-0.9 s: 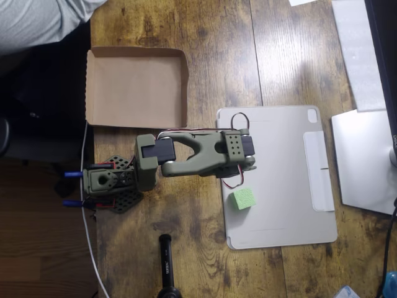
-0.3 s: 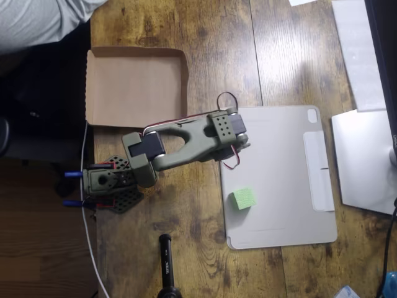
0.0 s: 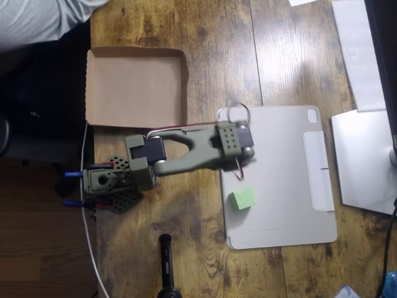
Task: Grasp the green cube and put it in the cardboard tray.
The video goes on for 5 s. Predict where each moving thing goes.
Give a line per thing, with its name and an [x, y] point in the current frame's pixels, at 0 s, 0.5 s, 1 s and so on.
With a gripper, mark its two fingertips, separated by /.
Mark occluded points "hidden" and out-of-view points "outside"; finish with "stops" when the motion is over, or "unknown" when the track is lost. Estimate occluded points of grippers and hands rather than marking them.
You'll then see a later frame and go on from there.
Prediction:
green cube: [243, 199] [243, 199] [243, 199] [243, 199] hidden hidden hidden [228, 138] [215, 129] [192, 115] [169, 100]
gripper: [191, 169]/[191, 169] [227, 195]/[234, 195] [221, 199]/[236, 198] [218, 194]/[239, 191] [221, 198]/[243, 193] [220, 202]/[236, 198] [220, 202]/[227, 200] [219, 166]/[225, 164] [191, 121]/[196, 118] [166, 105]/[171, 99] [151, 106]/[158, 97]

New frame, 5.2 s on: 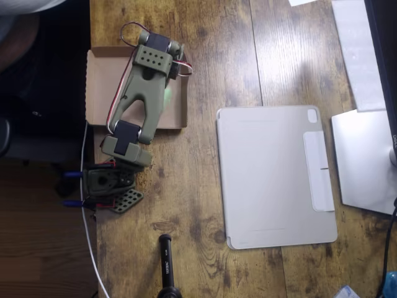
gripper: [153, 106]/[162, 95] [171, 119]/[181, 111] [195, 165]/[205, 164] [178, 168]/[181, 168] [178, 169]/[178, 169] stops

